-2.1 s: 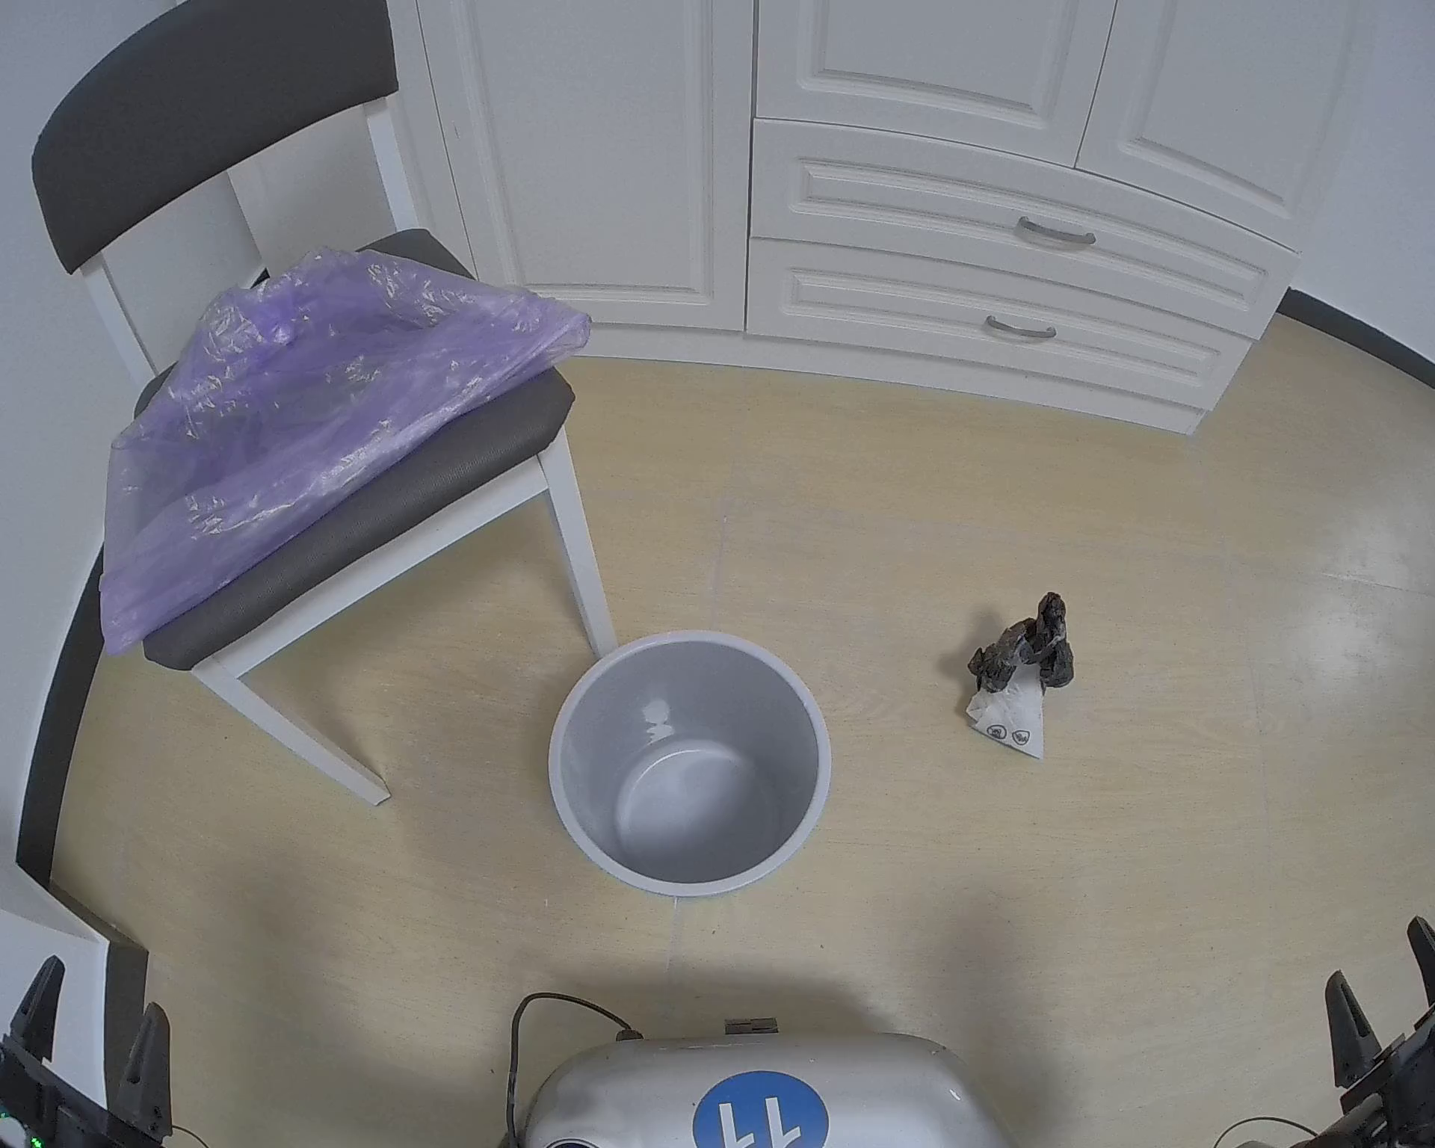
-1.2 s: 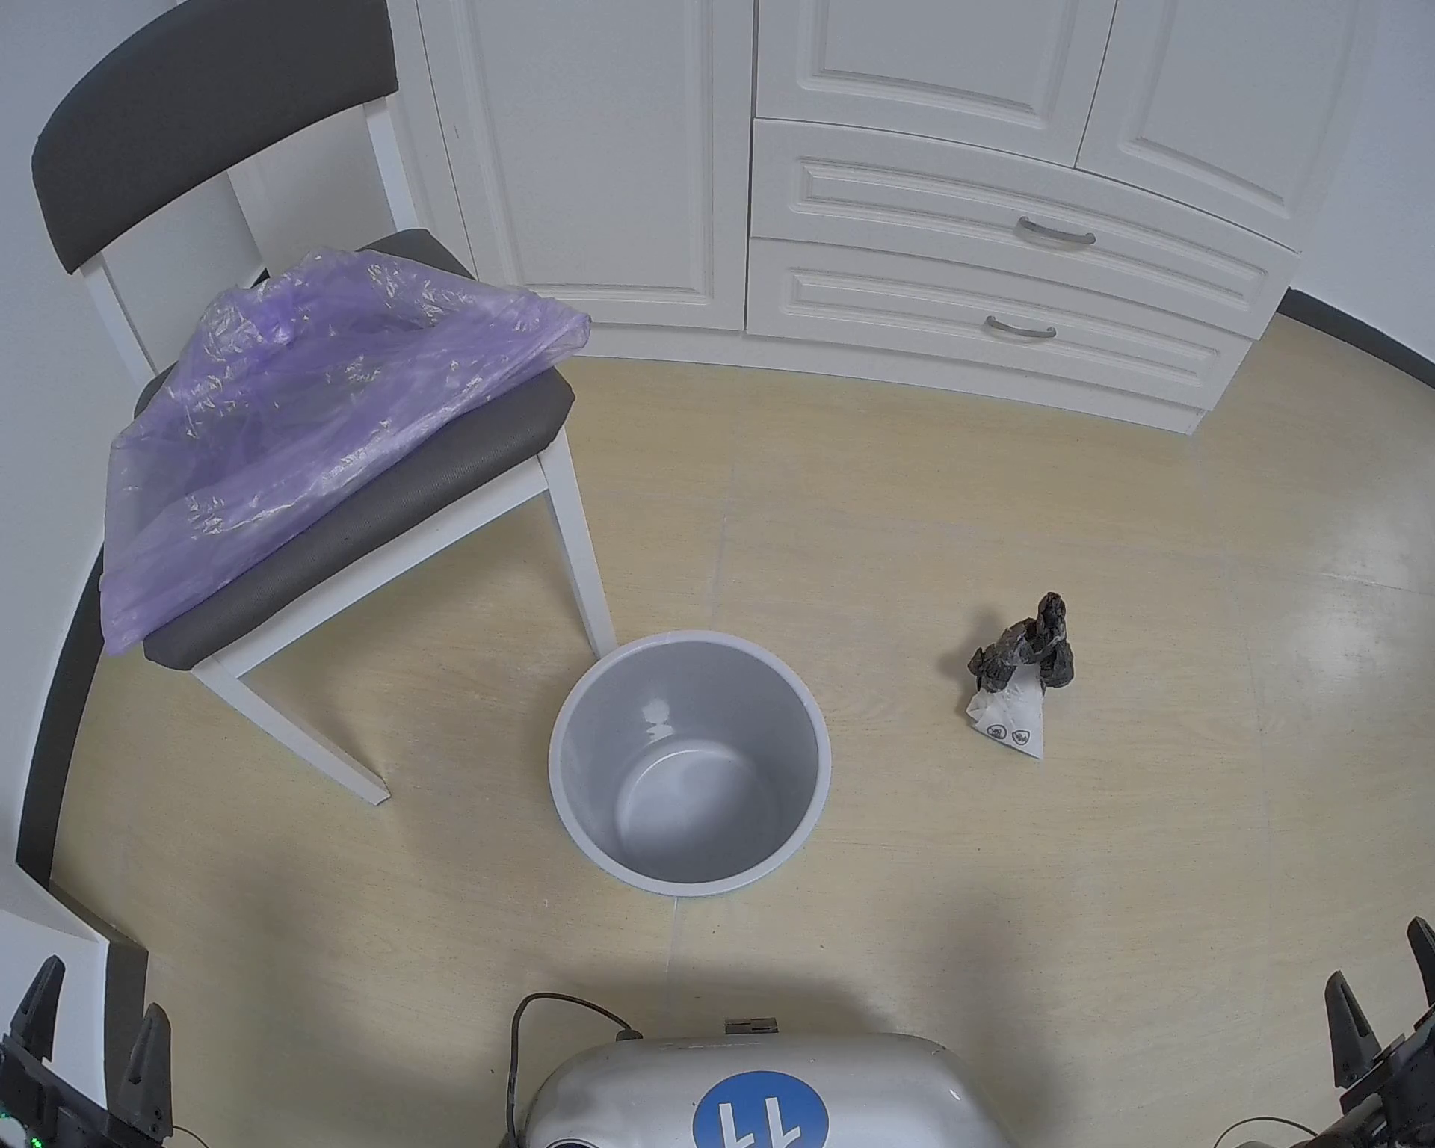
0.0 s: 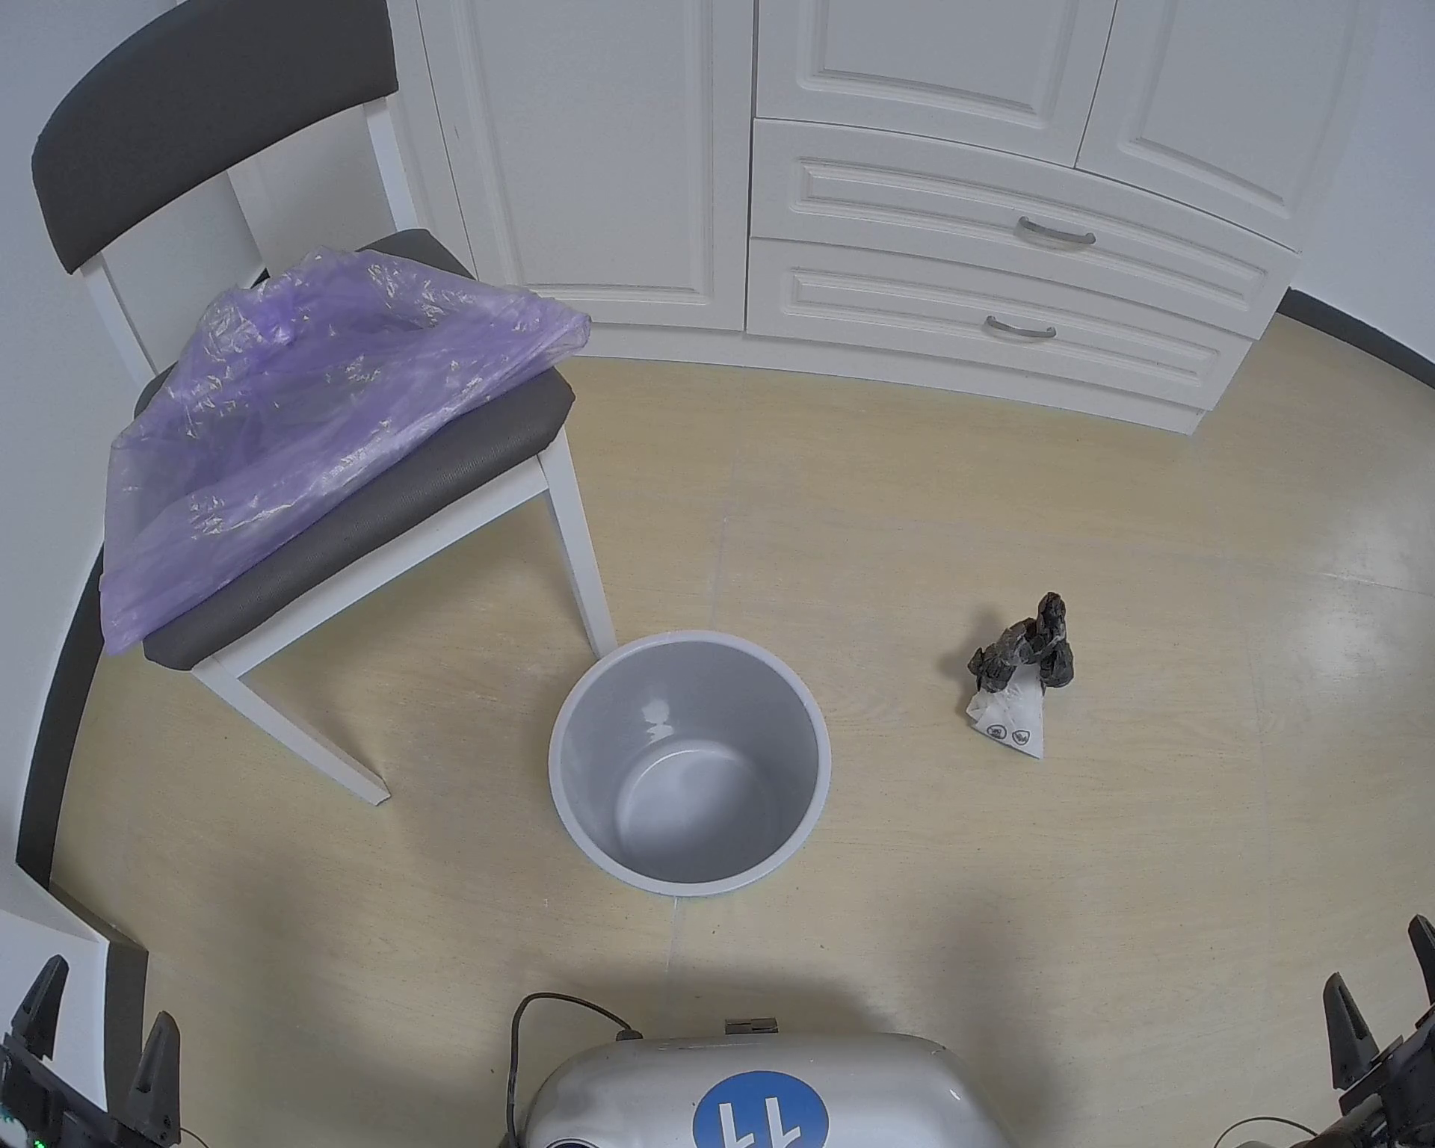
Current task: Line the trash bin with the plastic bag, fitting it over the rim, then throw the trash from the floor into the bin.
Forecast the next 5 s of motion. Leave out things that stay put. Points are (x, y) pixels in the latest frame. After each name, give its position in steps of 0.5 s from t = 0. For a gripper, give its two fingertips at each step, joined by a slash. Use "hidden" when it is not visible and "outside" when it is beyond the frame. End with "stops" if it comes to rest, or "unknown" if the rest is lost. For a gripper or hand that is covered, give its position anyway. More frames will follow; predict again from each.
robot's left gripper: (64, 962)/(165, 1013) (61, 957)/(165, 1014) (59, 962)/(156, 1006) (43, 938)/(134, 988) outside/(85, 951) outside/(74, 815) outside/(98, 776) outside/(106, 756) (6, 667)/(106, 696) (21, 661)/(113, 680) (32, 615)/(119, 612)
robot's right gripper: (1334, 979)/(1412, 924) (1333, 981)/(1413, 923) (1339, 974)/(1414, 924) (1405, 923)/outside (1425, 896)/outside (1433, 722)/outside (1388, 632)/outside (1302, 538)/(1381, 558) (1233, 509)/(1326, 529) (1218, 515)/(1313, 533) (1210, 515)/(1306, 533)

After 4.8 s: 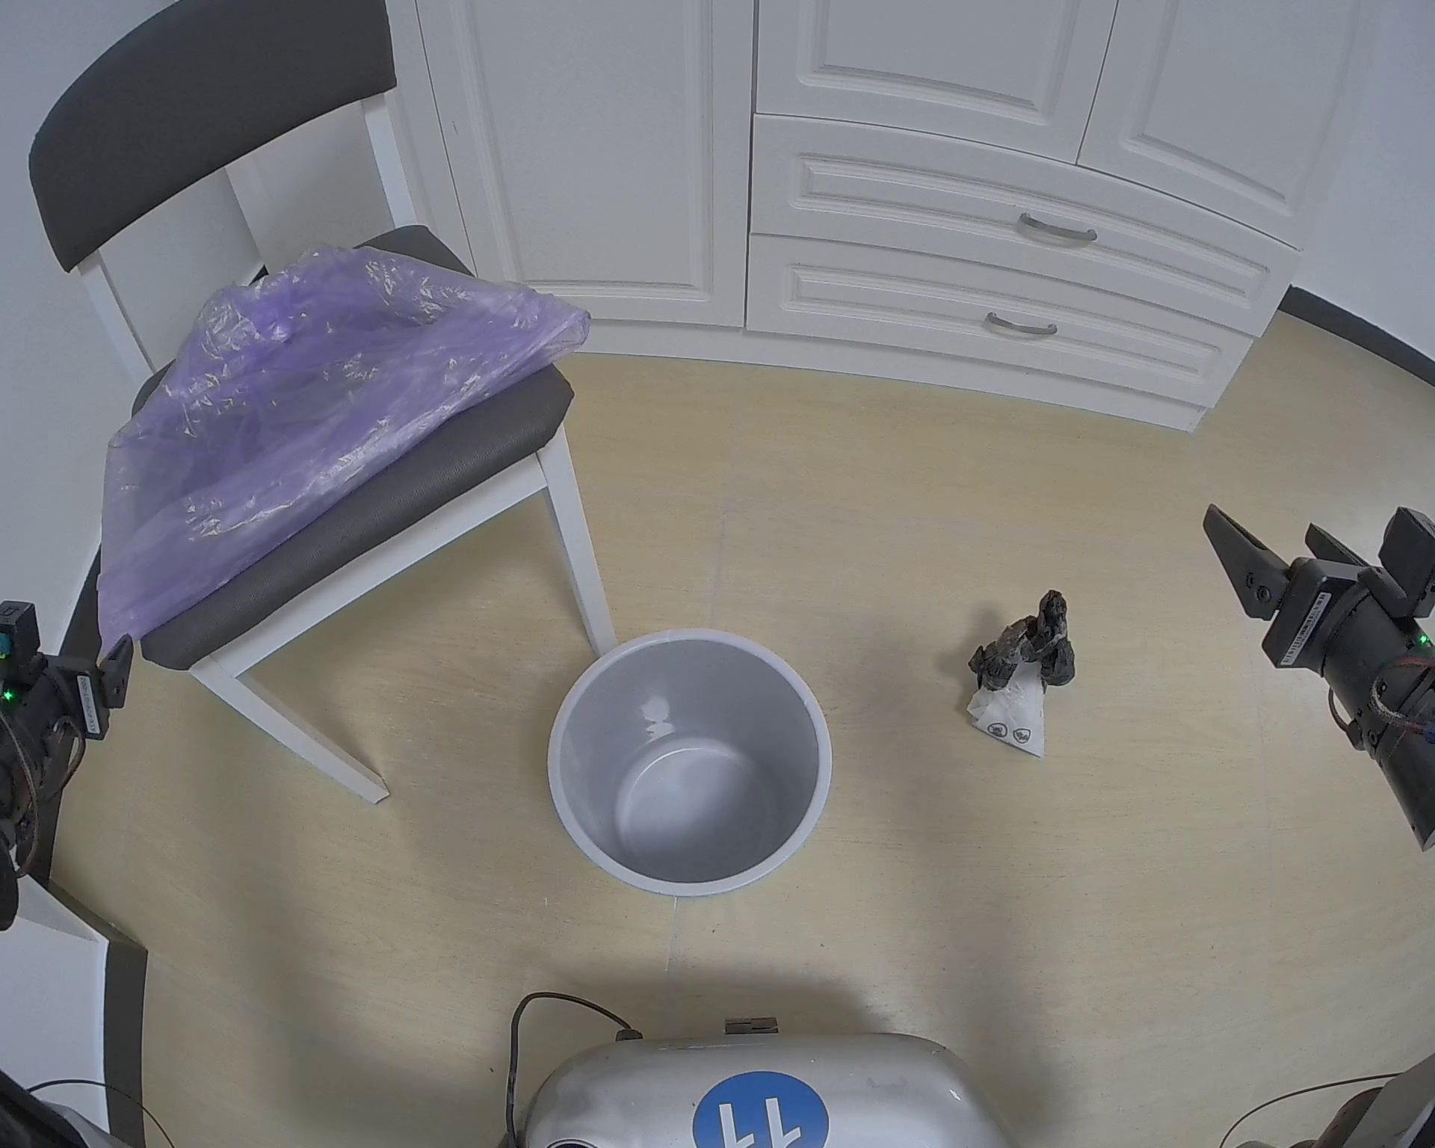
purple plastic bag: (309, 417) (309, 415) (308, 413) (307, 410) (307, 410) (307, 410) (310, 401) (314, 390) stops
robot's left gripper: (33, 635)/(122, 642) (33, 613)/(117, 601) outside/(82, 531) (38, 642)/(123, 631) (25, 648)/(106, 634) (32, 661)/(111, 647) (28, 641)/(105, 620) (18, 599)/(90, 560) (46, 606)/(121, 571) (39, 573)/(111, 534) (26, 522)/(96, 478)
robot's right gripper: (1214, 516)/(1309, 534) (1208, 515)/(1304, 533) (1205, 524)/(1301, 540) (1181, 562)/(1281, 570) (1153, 594)/(1257, 595) (1147, 595)/(1251, 596) (1145, 597)/(1249, 597) (1140, 603)/(1245, 601) (1135, 606)/(1241, 603) (1137, 604)/(1243, 602) (1144, 563)/(1250, 571)

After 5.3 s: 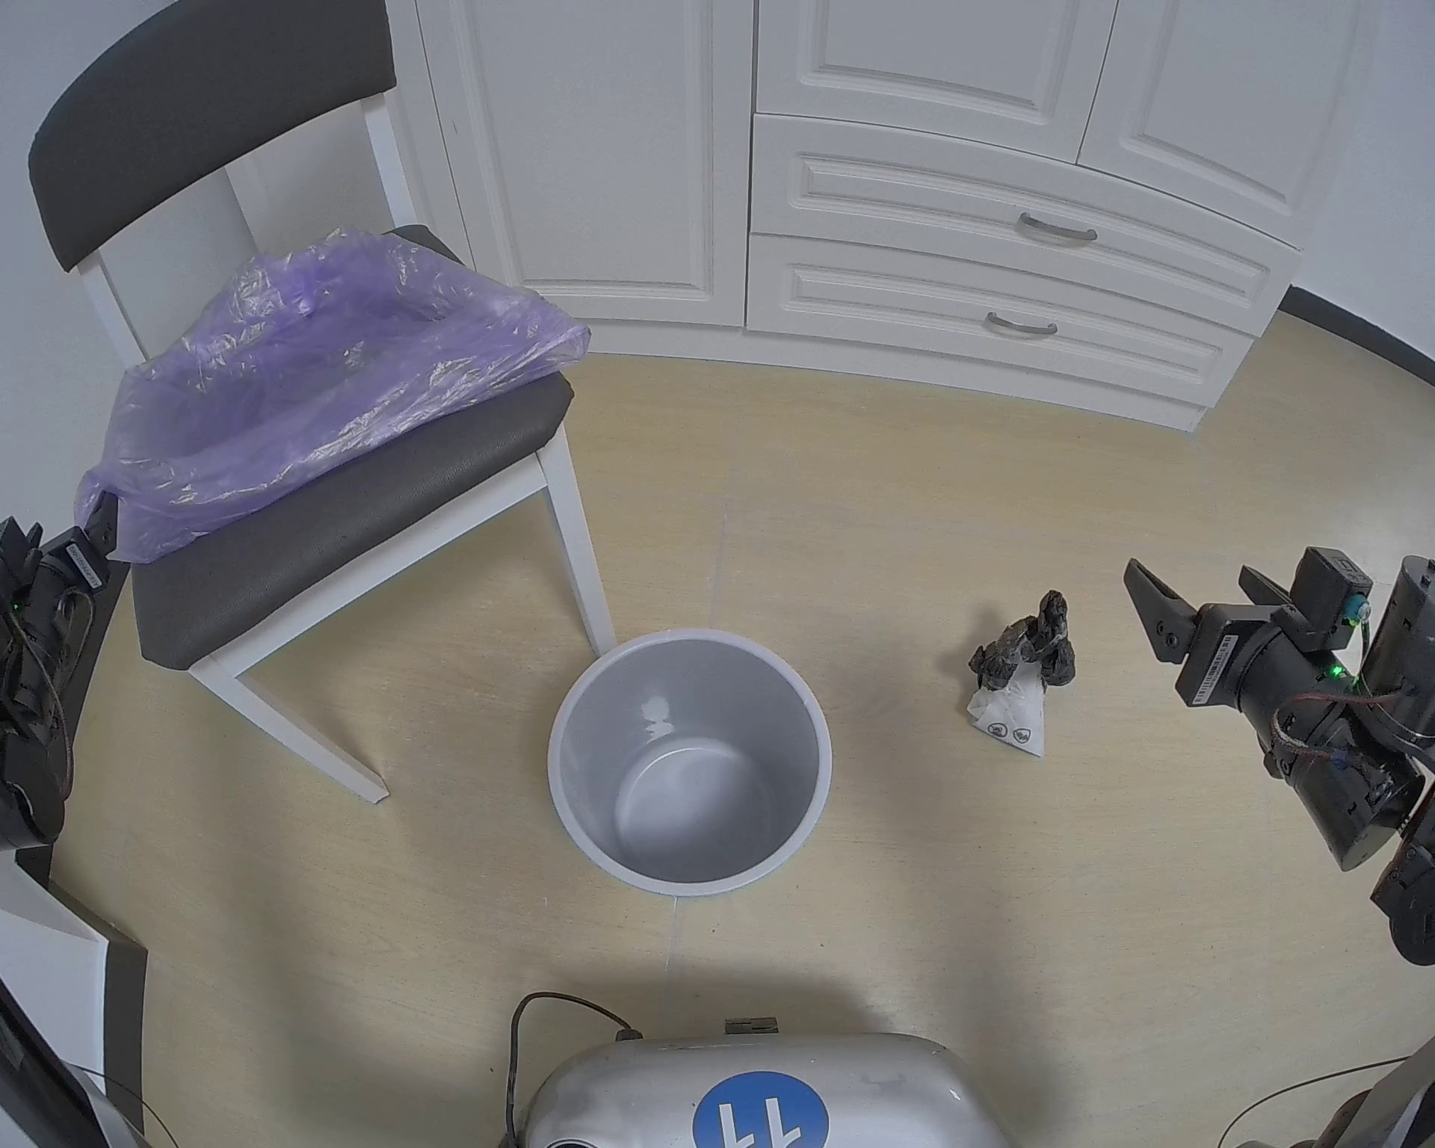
purple plastic bag: (318, 381) (317, 384) (320, 383) (325, 381) (329, 381) (337, 379) (360, 362) (388, 341) (392, 347) (435, 391) (465, 428)
robot's left gripper: (36, 534)/(105, 490) (69, 520)/(76, 516) (93, 522)/(97, 520) (103, 518)/(107, 516) (111, 526)/(116, 524) (126, 534)/(130, 533) (189, 496)/(194, 495) (280, 413)/(286, 413) (300, 398)/(307, 399) (351, 415)/(359, 417) (368, 428)/(376, 431)
robot's right gripper: (1136, 569)/(1243, 576) (1129, 578)/(1237, 582) (1121, 587)/(1231, 589) (1158, 567)/(1271, 553) (1185, 555)/(1292, 544) (1219, 555)/(1323, 538) (1213, 425)/(1305, 425) (1086, 472)/(1199, 473) (971, 603)/(1102, 572) (871, 706)/(1015, 652) (820, 773)/(965, 712)

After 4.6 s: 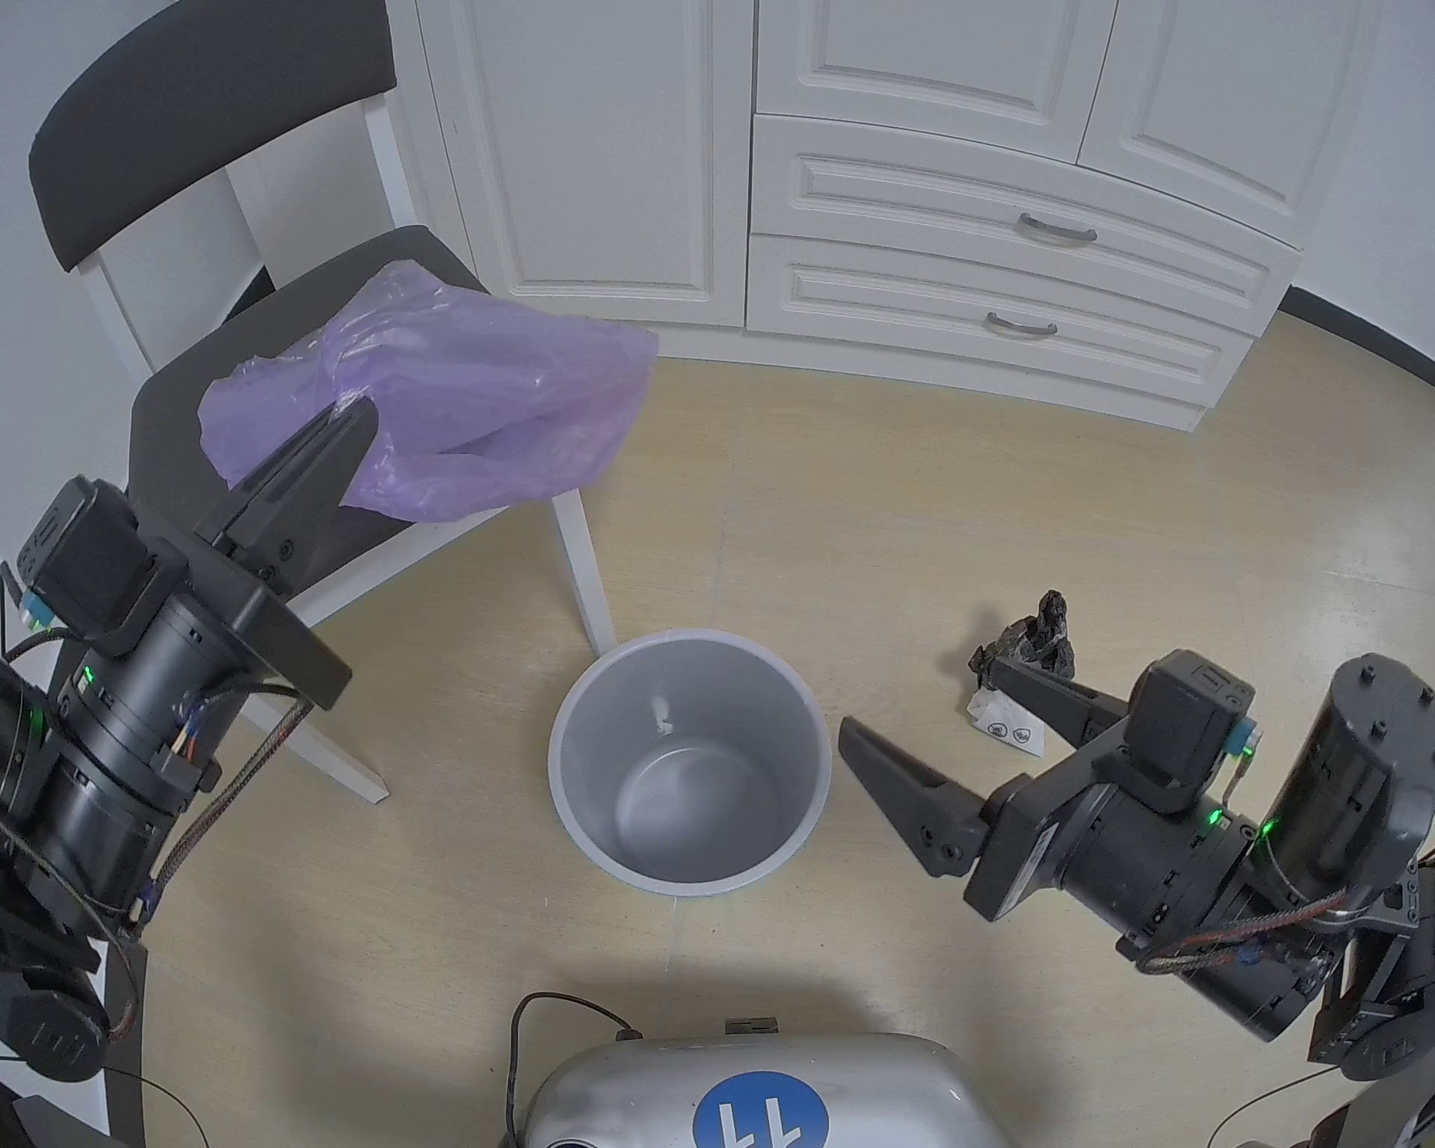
purple plastic bag: (444, 399) (471, 435) (490, 571) (457, 696) (430, 729) (413, 684) (400, 658) (377, 645) (352, 632) (397, 612) (535, 658)
robot's left gripper: (358, 410)/(367, 412) (366, 442)/(373, 447) (311, 490)/(317, 498) (277, 464)/(281, 473) (237, 470)/(239, 480) (212, 437)/(212, 446) (171, 417)/(170, 425) (107, 358)/(102, 364) (76, 292)/(71, 295) (68, 278)/(63, 280) (346, 563)/(351, 571)
robot's right gripper: (851, 732)/(996, 673) (820, 772)/(965, 712) (833, 744)/(972, 699) (803, 821)/(938, 770) (801, 832)/(932, 784) (770, 943)/(887, 878) (736, 929)/(852, 892) (726, 917)/(841, 888) (726, 925)/(841, 895) (748, 928)/(828, 906) (852, 814)/(858, 813)

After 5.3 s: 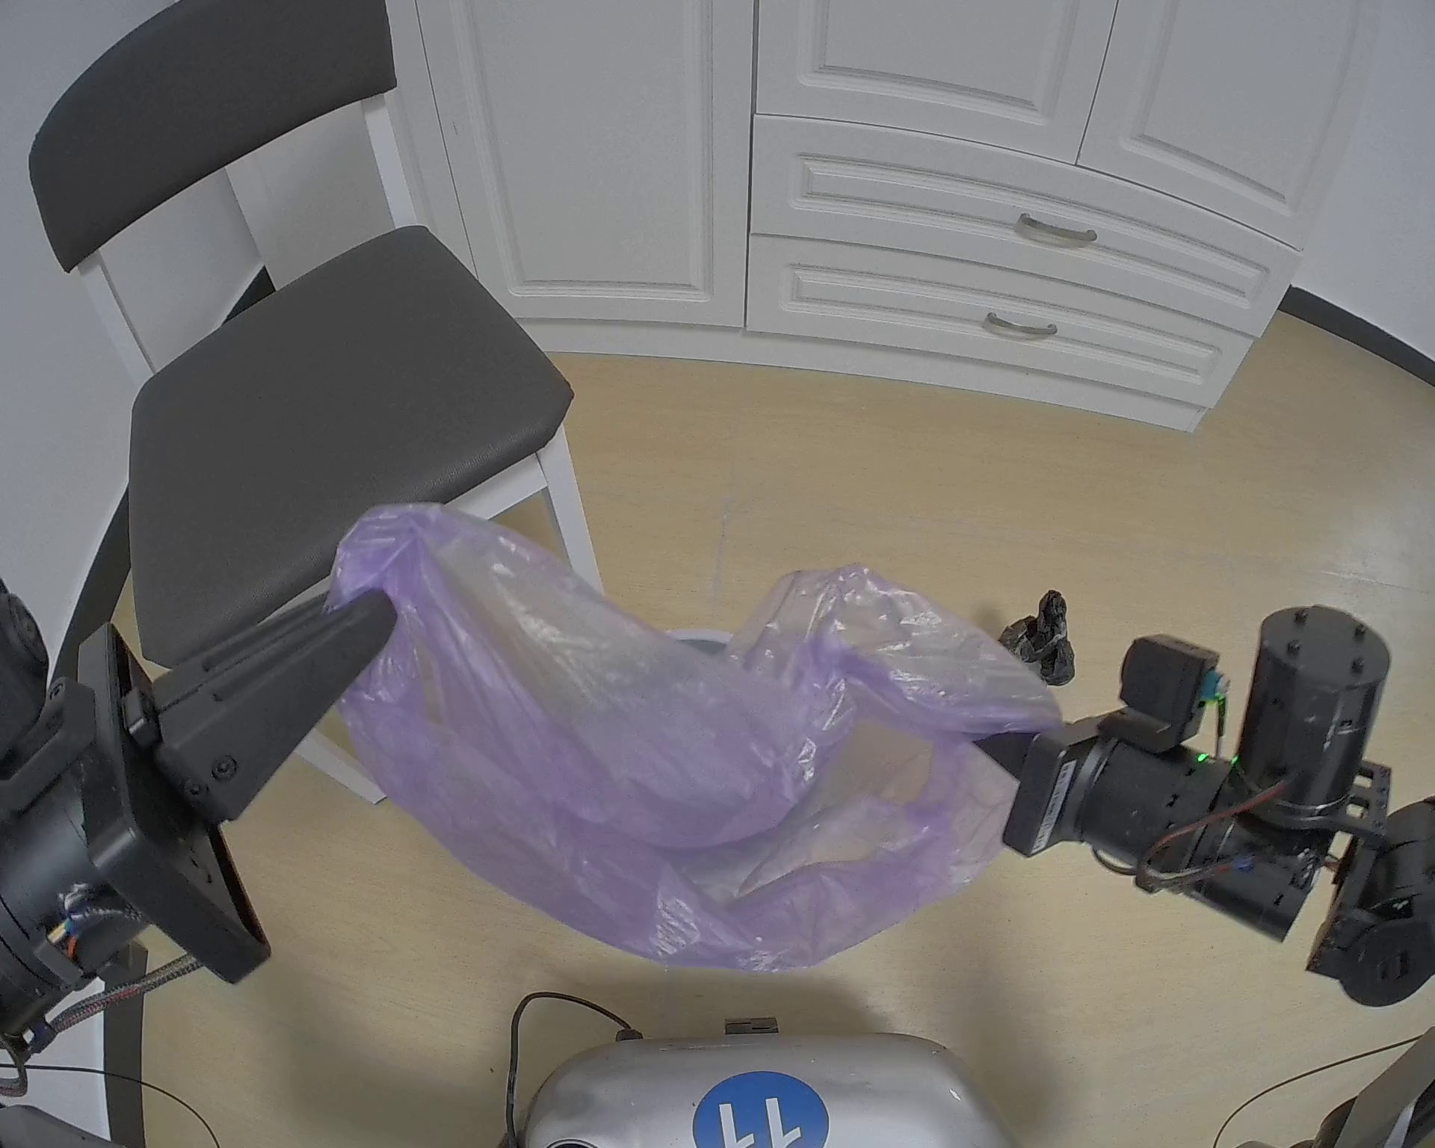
purple plastic bag: (684, 747) (761, 719) (800, 677) (770, 710) (754, 744) (744, 754) (758, 738) (779, 715) (799, 693) (774, 711) (739, 739)
robot's left gripper: (377, 599)/(384, 606) (396, 669)/(403, 675) (369, 637)/(375, 640) (348, 619)/(354, 621) (339, 615)/(344, 617) (335, 616)/(340, 618) (337, 622)/(342, 623) (405, 639)/(411, 642) (550, 580)/(557, 583) (715, 642)/(724, 644) (707, 662)/(715, 664)
robot's right gripper: (957, 712)/(963, 711) (1113, 572)/(1118, 572) (1172, 603)/(1178, 601) (1143, 780)/(1149, 775) (1124, 848)/(1130, 843) (1117, 864)/(1123, 859) (1141, 871)/(1147, 866) (1149, 815)/(1155, 808) (1025, 634)/(1032, 631) (795, 741)/(803, 738) (789, 743)/(796, 741)

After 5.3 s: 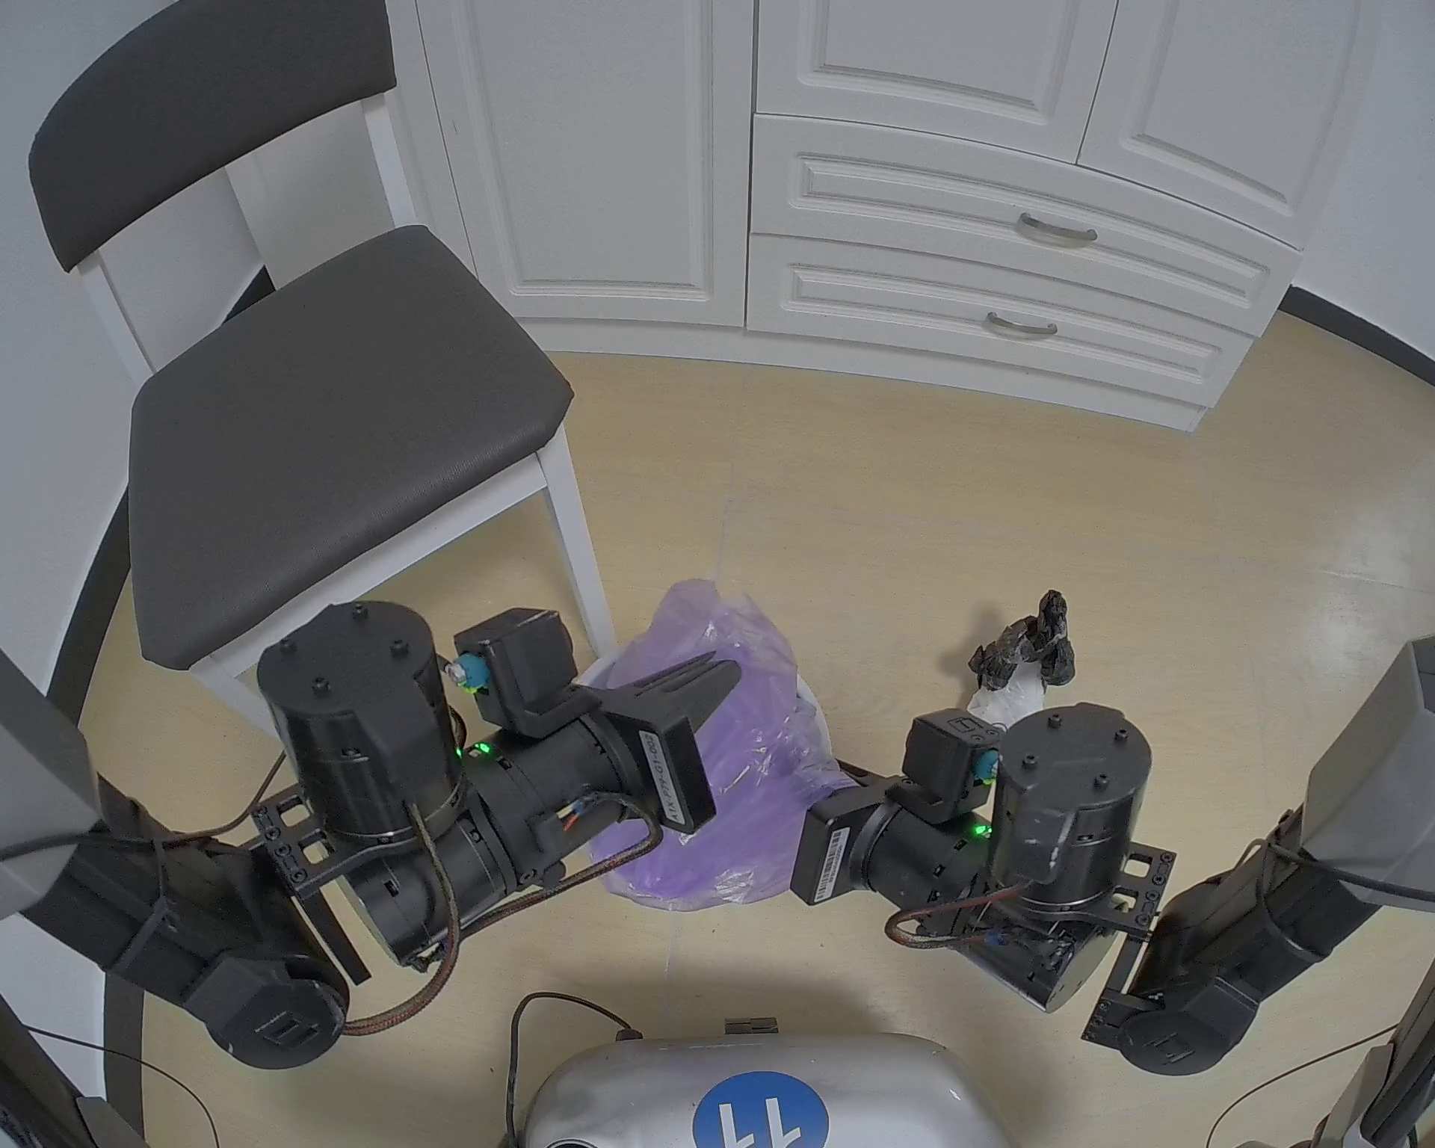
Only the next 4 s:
purple plastic bag: (717, 756) (706, 782) (684, 780) (679, 762) (695, 760) (697, 770) (699, 780) (719, 790) (719, 815)
robot's left gripper: (723, 663)/(731, 664) (730, 702)/(738, 703) (706, 700)/(713, 701) (663, 638)/(668, 637) (631, 642)/(636, 640) (567, 666)/(572, 665) (496, 699)/(502, 701) (469, 725)/(474, 727) (452, 755)/(457, 758)
robot's right gripper: (786, 761)/(792, 759) (772, 798)/(779, 796) (760, 771)/(766, 771) (785, 722)/(790, 724) (842, 693)/(846, 695) (880, 714)/(885, 715) (930, 746)/(935, 746) (977, 799)/(982, 797) (985, 854)/(990, 851)

